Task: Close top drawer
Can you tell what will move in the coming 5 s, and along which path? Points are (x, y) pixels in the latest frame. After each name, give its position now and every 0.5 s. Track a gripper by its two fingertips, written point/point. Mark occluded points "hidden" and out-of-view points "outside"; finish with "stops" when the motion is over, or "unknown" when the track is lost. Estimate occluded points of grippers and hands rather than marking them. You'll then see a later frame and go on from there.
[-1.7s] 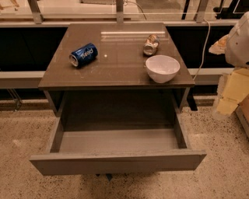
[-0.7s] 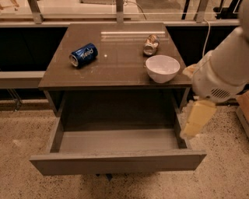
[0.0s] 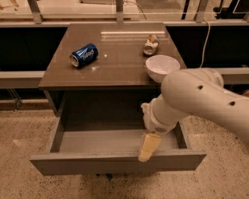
gray wooden drawer: (119, 134) (119, 134) (119, 134) (119, 134) (119, 134) (119, 132) (118, 127) stops
robot gripper with yellow fingers: (142, 105)/(143, 160) (146, 109)/(142, 165) (142, 117)/(139, 171) (135, 124)/(134, 177) (132, 121)/(131, 174) (131, 115)/(129, 166) (131, 108)/(129, 155) (132, 108)/(130, 156) (132, 108)/(131, 157) (134, 106)/(131, 152) (131, 114)/(128, 147)

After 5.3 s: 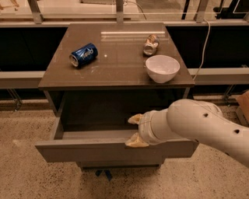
gray wooden drawer: (118, 127) (118, 127) (118, 127) (118, 127) (118, 127) (118, 124) (118, 121) (118, 118) (119, 116) (118, 112) (118, 111)
robot gripper with yellow fingers: (128, 121)/(126, 144) (123, 140)/(122, 153) (118, 159)/(118, 162) (126, 163)/(126, 167) (125, 160)/(125, 163) (122, 152)/(122, 155) (119, 145)/(119, 147) (118, 143)/(118, 145) (112, 134)/(112, 137) (110, 127)/(110, 129) (105, 121)/(104, 124)

